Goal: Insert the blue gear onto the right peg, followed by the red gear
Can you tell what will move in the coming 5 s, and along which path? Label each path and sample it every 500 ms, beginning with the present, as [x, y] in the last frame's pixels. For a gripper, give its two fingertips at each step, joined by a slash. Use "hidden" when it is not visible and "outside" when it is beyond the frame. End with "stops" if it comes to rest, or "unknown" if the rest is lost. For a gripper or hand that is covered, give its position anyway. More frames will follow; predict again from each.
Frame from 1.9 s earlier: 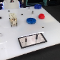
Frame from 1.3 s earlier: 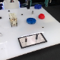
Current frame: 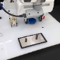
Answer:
blue gear: [32, 21] [32, 21] [34, 21] [36, 19] [38, 18] [40, 18] [41, 24] [41, 30] [40, 34] [39, 33] [38, 33]
robot gripper: [27, 23]/[40, 21] [27, 23]/[40, 21] [29, 23]/[39, 22] [30, 22]/[41, 20] [32, 21]/[44, 19] [34, 21]/[46, 19] [35, 27]/[48, 24] [34, 34]/[48, 31] [33, 38]/[47, 35] [33, 37]/[47, 34] [32, 36]/[46, 34]

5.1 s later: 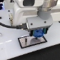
blue gear: [38, 33] [39, 32] [38, 33] [38, 33] [38, 33] [38, 34] [39, 34] [39, 33] [38, 36] [38, 39] [37, 38]
robot gripper: [31, 36]/[45, 34] [32, 36]/[46, 33] [32, 36]/[46, 34] [31, 37]/[46, 34] [31, 36]/[46, 34] [31, 38]/[45, 35] [32, 37]/[46, 35] [32, 37]/[46, 34] [31, 40]/[45, 37] [31, 42]/[44, 40] [30, 40]/[47, 37]

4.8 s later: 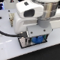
robot gripper: [30, 42]/[45, 40] [30, 37]/[48, 33] [29, 28]/[47, 25] [30, 22]/[46, 19] [32, 17]/[46, 15] [37, 15]/[50, 13] [39, 17]/[51, 15] [38, 18]/[50, 16] [37, 18]/[49, 16] stops

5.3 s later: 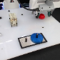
red gear: [42, 16] [44, 16] [45, 14] [45, 12] [45, 9] [45, 11] [46, 12] [47, 16] [46, 23] [44, 27] [42, 30]
robot gripper: [37, 18]/[49, 16] [41, 19]/[48, 18] [41, 17]/[48, 15] [41, 15]/[48, 13] [40, 12]/[49, 11] [41, 14]/[50, 13] [41, 16]/[52, 14] [41, 20]/[53, 18] [41, 27]/[53, 25] [39, 32]/[50, 30] [37, 34]/[48, 32]

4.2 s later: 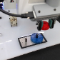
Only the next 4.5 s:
red gear: [45, 26] [43, 28] [41, 31] [40, 34] [40, 33] [39, 34] [38, 36] [38, 37] [38, 37] [37, 37]
robot gripper: [40, 30]/[52, 28] [38, 33]/[49, 31] [36, 35]/[47, 33] [34, 38]/[45, 36] [35, 37]/[45, 35] [34, 38]/[45, 36] [33, 39]/[44, 37] [33, 40]/[44, 38] [31, 41]/[46, 38] [29, 41]/[47, 38]

